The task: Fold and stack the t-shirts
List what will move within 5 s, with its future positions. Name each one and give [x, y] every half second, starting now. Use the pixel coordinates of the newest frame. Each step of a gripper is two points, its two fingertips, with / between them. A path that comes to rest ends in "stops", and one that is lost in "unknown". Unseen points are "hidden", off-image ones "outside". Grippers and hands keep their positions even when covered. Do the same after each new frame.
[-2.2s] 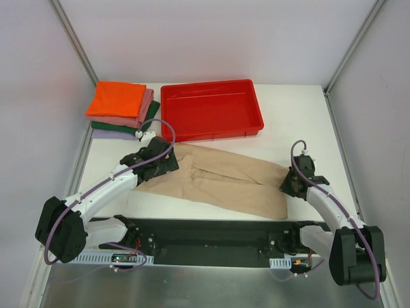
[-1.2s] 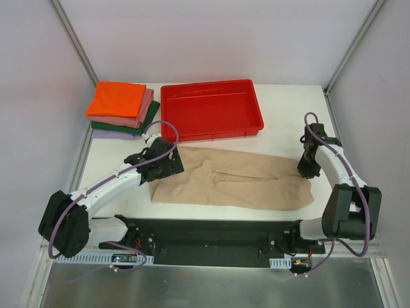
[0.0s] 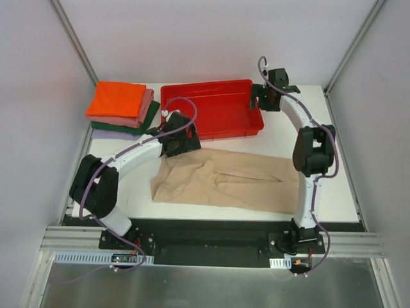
tan t-shirt: [233, 180] [233, 179] [233, 176] [226, 170] [218, 164] [211, 160] [205, 159] stops
red plastic bin: [211, 110] [231, 110] [264, 109] stops
robot's left gripper: [179, 153]/[199, 147] [186, 177]/[207, 175] [180, 170]/[200, 166] [182, 138]/[201, 137] [179, 126]/[197, 124] [188, 110]/[203, 104] [189, 108]/[203, 101] [192, 163]/[212, 165] [182, 221]/[197, 224] [189, 224]/[195, 224] [194, 228]/[194, 228]
robot's right gripper: [250, 108]/[267, 109] [275, 118]/[277, 119] [302, 128]/[319, 134] [287, 137]/[308, 144] [246, 187]/[266, 188] [206, 210]/[223, 206] [202, 194]/[220, 189] [235, 197]/[254, 196] [235, 210]/[255, 210] [237, 215]/[252, 215] [243, 219]/[243, 219]

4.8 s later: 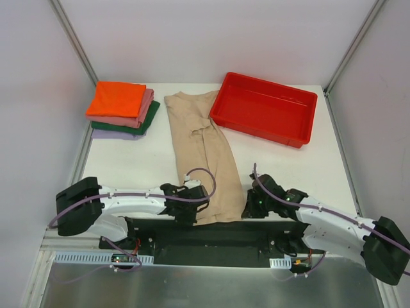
tan t-shirt: [204, 159] [202, 167] [198, 148] [197, 144] stops
robot's left gripper: [193, 224]/[193, 224] [196, 230]/[196, 230] [186, 190]/[186, 190] [176, 164]/[176, 164] [174, 156]/[174, 156] [169, 157]/[178, 154] [157, 161]/[176, 152] [151, 186]/[170, 175] [153, 187]/[171, 177] [172, 182]/[180, 177] [179, 184]/[179, 184]
robot's right gripper: [242, 216]/[243, 216] [243, 221]/[243, 221] [231, 176]/[231, 176] [221, 142]/[221, 142] [218, 135]/[219, 135] [215, 135]/[221, 136] [209, 142]/[228, 141] [187, 156]/[204, 151] [184, 125]/[202, 122] [239, 146]/[260, 147] [242, 158]/[262, 162]

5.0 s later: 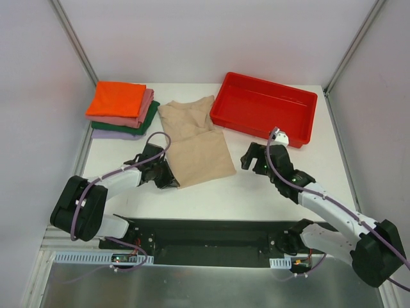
tan t-shirt: [196, 141] [196, 141] [195, 142] [194, 143] [200, 161] [212, 179] [215, 179] [214, 175] [212, 169] [210, 166] [210, 165]
robot's left gripper: [179, 184]/[179, 184] [179, 184]/[179, 184] [178, 185]/[178, 185] [178, 185]/[178, 185] [187, 204]/[187, 204] [197, 209]/[197, 209] [190, 190]/[190, 190] [182, 174]/[182, 174] [176, 160]/[176, 160] [176, 155]/[176, 155] [165, 157]/[183, 147]
robot's right gripper: [242, 158]/[262, 162] [226, 163]/[245, 166] [226, 169]/[237, 172] [230, 175]/[231, 175] [236, 188]/[236, 188] [256, 188]/[256, 188] [256, 170]/[257, 170] [246, 150]/[246, 150] [238, 138]/[238, 138] [233, 136]/[233, 136] [223, 135]/[241, 138]

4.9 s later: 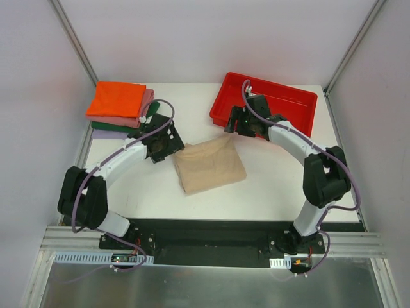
tan t-shirt: [209, 165] [210, 166] [209, 164] [206, 174] [204, 184] [204, 184] [210, 182] [202, 171] [168, 135] [147, 111] [136, 95]
robot's left gripper: [166, 157]/[182, 148] [182, 160]/[200, 153] [179, 155]/[197, 147] [178, 162]/[196, 155] [170, 170]/[189, 164] [163, 187]/[180, 180] [182, 185]/[187, 183] [180, 164]/[180, 164] [156, 114]/[156, 114] [130, 85]/[130, 85] [123, 67]/[124, 67]
robot's right gripper: [225, 130]/[239, 133] [216, 143]/[232, 146] [209, 137]/[225, 139] [210, 150]/[226, 153] [221, 154]/[239, 157] [263, 166]/[277, 172] [256, 171]/[273, 178] [260, 167]/[277, 174] [256, 170]/[274, 174] [260, 178]/[281, 181] [265, 182]/[286, 186]

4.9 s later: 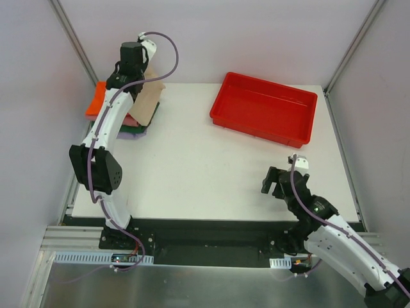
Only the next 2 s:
tan t-shirt: [138, 96] [127, 92] [120, 93] [115, 96] [114, 95]
robot's left gripper: [126, 71]/[126, 71] [108, 62]/[108, 62] [105, 74]/[105, 74] [89, 75]/[110, 79] [99, 88]/[122, 80]
robot's right gripper: [265, 181]/[286, 185] [266, 182]/[288, 186] [264, 179]/[286, 183] [261, 175]/[283, 179] [264, 173]/[286, 178]

